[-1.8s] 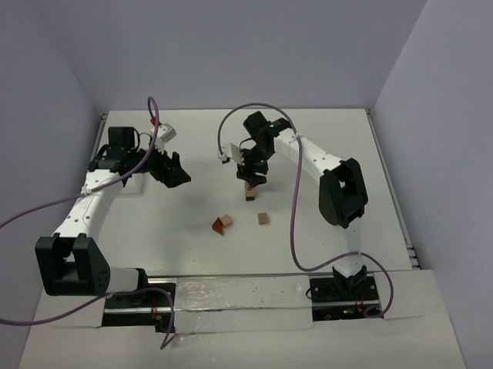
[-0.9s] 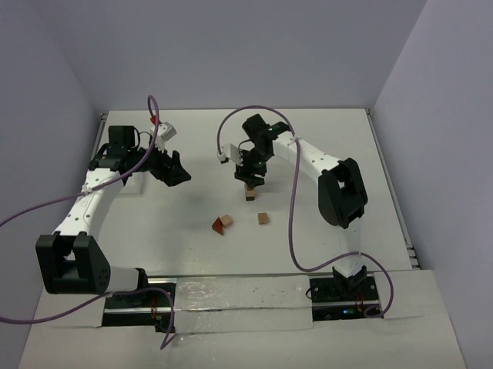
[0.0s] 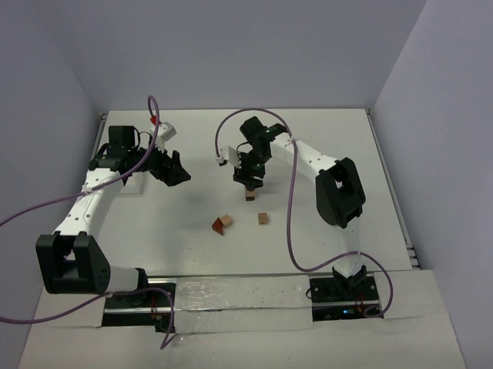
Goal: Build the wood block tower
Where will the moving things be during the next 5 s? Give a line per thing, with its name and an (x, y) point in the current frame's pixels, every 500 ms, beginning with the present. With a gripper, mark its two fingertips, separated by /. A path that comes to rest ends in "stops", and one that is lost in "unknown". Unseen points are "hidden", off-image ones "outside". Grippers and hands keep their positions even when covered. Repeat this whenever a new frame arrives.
robot's right gripper: (249, 190)/(247, 175) (249, 192)/(248, 175) (248, 195)/(246, 174) (242, 179)/(241, 154) (275, 217)/(273, 204) (265, 208)/(265, 185) (255, 173)/(255, 159) (253, 159)/(255, 152) (253, 168)/(254, 158) (253, 170)/(254, 156) (253, 171)/(254, 155)

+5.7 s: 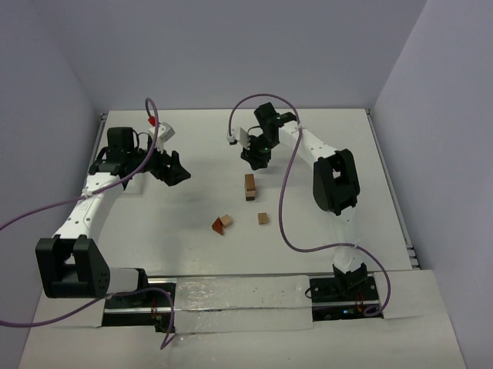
robot's right gripper: (252, 170)/(253, 160) (251, 173)/(252, 162) (251, 174)/(251, 163) (251, 175)/(251, 164) (251, 177)/(251, 164) (251, 177)/(251, 164) (257, 158)/(258, 148) (286, 174)/(288, 164) (272, 225)/(270, 211) (264, 222)/(262, 208) (258, 225)/(257, 215)

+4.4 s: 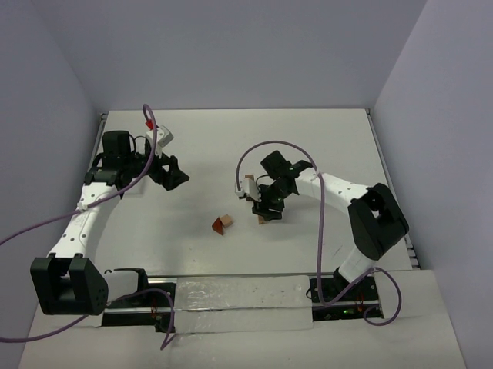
light wood cube: (263, 218) hidden hidden hidden hidden (255, 227) (246, 230) (233, 231) hidden hidden hidden
robot's right gripper: (265, 221)/(264, 206) (259, 226)/(257, 215) (260, 228)/(256, 212) (261, 224)/(257, 208) (261, 223)/(258, 209) (258, 225)/(255, 217) (240, 232)/(237, 224) (233, 234)/(229, 225) (232, 234)/(228, 223) (231, 235)/(226, 219) (233, 234)/(224, 209)

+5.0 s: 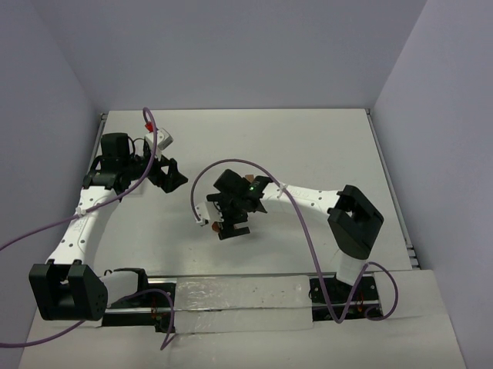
light wood cube: hidden hidden hidden hidden hidden hidden hidden (239, 183) (247, 180) stops
robot's right gripper: (233, 233)/(224, 209) (233, 232)/(223, 209) (234, 232)/(223, 210) (233, 230)/(221, 208) (234, 233)/(221, 211) (233, 231)/(223, 215) (233, 231)/(225, 216) (233, 202)/(229, 184) (247, 183)/(246, 165) (252, 183)/(252, 166) (252, 184)/(251, 168)

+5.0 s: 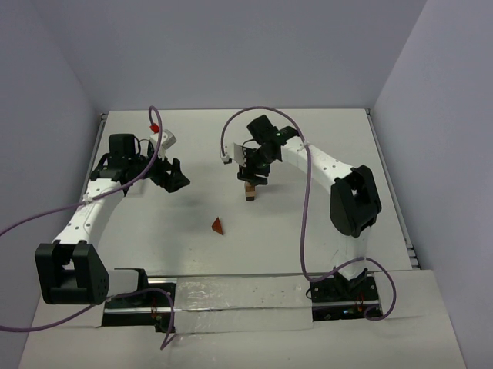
robot's left gripper: (174, 168)/(190, 181) (174, 168)/(190, 181) (174, 168)/(189, 181) (174, 168)/(189, 181) (174, 168)/(189, 181) (174, 168)/(189, 181) (174, 168)/(189, 181) (182, 175)/(191, 198) (204, 215)/(189, 234) (220, 222)/(203, 232) (223, 220)/(209, 228)
robot's right gripper: (252, 185)/(251, 168) (252, 186)/(251, 169) (252, 187)/(251, 170) (252, 187)/(251, 170) (250, 188)/(250, 171) (251, 192)/(249, 169) (250, 188)/(249, 164) (251, 176)/(252, 146) (275, 185)/(285, 162) (281, 191)/(292, 169) (282, 192)/(293, 171)

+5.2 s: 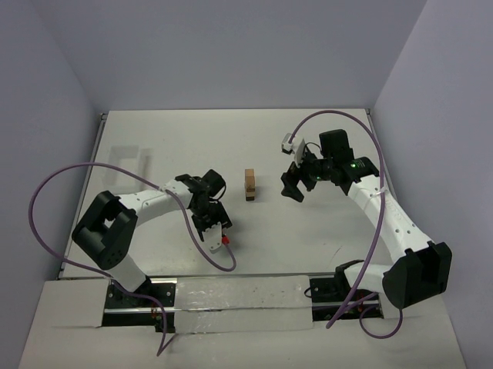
red-brown triangular block: hidden hidden hidden hidden (230, 180) (216, 161) (201, 147) (190, 137) (194, 143) (194, 145) hidden
robot's left gripper: (223, 220)/(209, 228) (221, 223)/(209, 229) (219, 228)/(211, 232) (227, 228)/(221, 234) (228, 179)/(230, 184) (219, 163)/(223, 159) (196, 138)/(200, 132) (190, 137)/(193, 130) (194, 141)/(196, 134) (197, 143)/(198, 135) (198, 143)/(199, 135)
robot's right gripper: (282, 192)/(293, 171) (282, 192)/(293, 171) (282, 193)/(293, 172) (280, 192)/(291, 171) (273, 169)/(290, 154) (260, 147)/(278, 131) (222, 136)/(242, 127) (202, 139)/(221, 131) (192, 141)/(211, 134) (188, 147)/(204, 140) (191, 144)/(204, 139)

